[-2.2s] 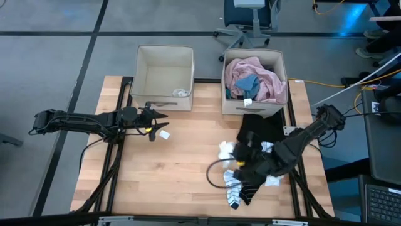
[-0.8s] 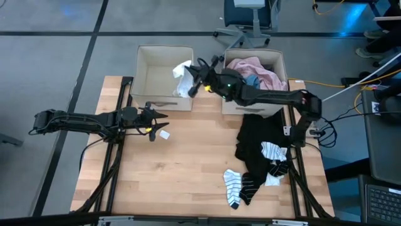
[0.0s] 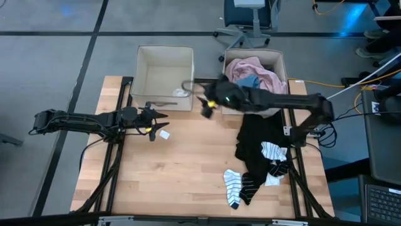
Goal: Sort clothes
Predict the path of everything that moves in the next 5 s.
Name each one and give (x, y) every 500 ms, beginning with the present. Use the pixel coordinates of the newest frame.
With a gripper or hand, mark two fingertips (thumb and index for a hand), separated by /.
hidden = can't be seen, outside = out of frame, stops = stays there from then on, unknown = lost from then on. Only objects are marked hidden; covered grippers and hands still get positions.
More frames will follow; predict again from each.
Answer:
white sock: (273, 178) (273, 178) hidden hidden hidden hidden (249, 175) (236, 154) (214, 120) (192, 86) (183, 79)
black striped sock with tag: (278, 168) (278, 168) hidden hidden hidden hidden (274, 197) (274, 198) stops
robot's right gripper: (196, 96)/(201, 86) (242, 147)/(249, 139) (267, 181)/(277, 178) (267, 182)/(276, 179) (269, 180)/(275, 178) (273, 182)/(273, 182) (264, 186)/(264, 186) (237, 160)/(237, 160) (199, 121)/(200, 120) (188, 79)/(188, 79) (178, 77)/(182, 71)

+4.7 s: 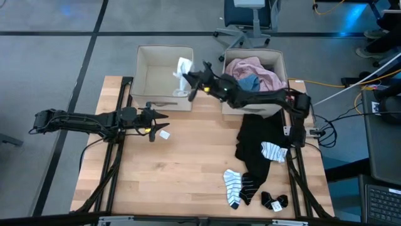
white sock: (183, 73) (183, 83) (182, 88) stops
white striped sock: (232, 188) (232, 188) (232, 188) (232, 188) (232, 188) (229, 187) (214, 168) (185, 113) (180, 80) (182, 83) (184, 89)
robot's right gripper: (182, 72)/(183, 71) (180, 84)/(185, 75) (199, 131)/(202, 118) (223, 162)/(231, 153) (228, 179)/(237, 172) (230, 173)/(233, 171) (215, 156)/(216, 155) (191, 103)/(191, 103) (181, 61)/(182, 60) (182, 82)/(187, 73) (206, 125)/(212, 113)

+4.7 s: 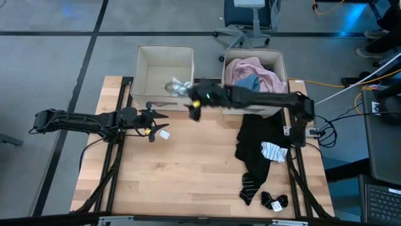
white striped sock: (273, 151) (273, 151) (273, 151) (273, 151) (273, 152) (271, 153) (253, 151) (216, 125) (193, 89) (183, 80) (180, 83)
robot's right gripper: (184, 103)/(188, 91) (222, 130)/(230, 119) (257, 138)/(267, 132) (273, 146)/(284, 140) (269, 151)/(279, 146) (268, 152)/(269, 151) (259, 156)/(259, 156) (215, 127)/(215, 127) (195, 87)/(195, 87) (184, 74)/(184, 74) (181, 85)/(186, 78)

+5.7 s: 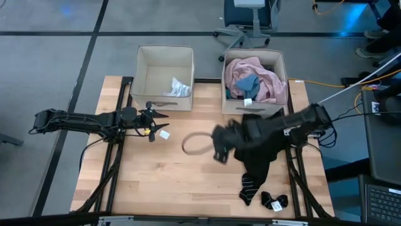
black striped sock: (249, 189) hidden hidden hidden (211, 170) (181, 127) (169, 79) (174, 77) (176, 83) stops
robot's right gripper: (215, 144)/(219, 135) (230, 189)/(236, 182) (243, 193)/(250, 188) (241, 189)/(244, 186) (216, 174)/(216, 173) (186, 133)/(186, 133) (175, 82)/(175, 81) (174, 74)/(176, 71) (177, 84)/(182, 73) (205, 136)/(210, 123) (231, 175)/(240, 166)

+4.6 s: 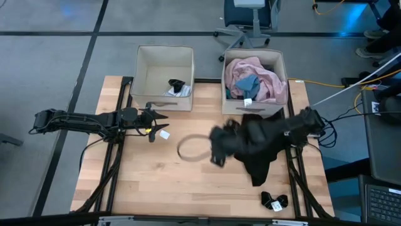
black striped sock with tag: (274, 201) (274, 201) (274, 201) hidden hidden (207, 149) (180, 100) (175, 81) (179, 82) (184, 90) (181, 89)
robot's right gripper: (211, 146)/(216, 134) (237, 180)/(247, 172) (257, 193)/(267, 187) (265, 198)/(271, 194) (246, 191)/(246, 190) (206, 152)/(206, 152) (179, 101)/(179, 100) (180, 72)/(180, 71) (178, 75)/(183, 69) (185, 87)/(192, 76) (185, 77)/(193, 69)

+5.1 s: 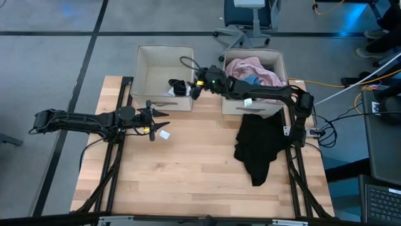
black garment: (259, 144) (259, 144) (259, 144) (258, 143) (253, 143) (242, 143) (218, 136) (192, 105) (179, 70) (172, 56) (172, 65)
human hand: outside outside outside outside outside outside outside outside outside (192, 221)/(197, 213) (186, 215)/(190, 207)
robot's right gripper: (187, 81)/(194, 73) (208, 114)/(216, 104) (248, 145)/(259, 139) (251, 148)/(261, 142) (250, 148)/(254, 145) (235, 152)/(236, 151) (216, 145)/(216, 143) (199, 106)/(199, 104) (188, 58)/(190, 57) (177, 51)/(178, 49) (175, 60)/(176, 59)

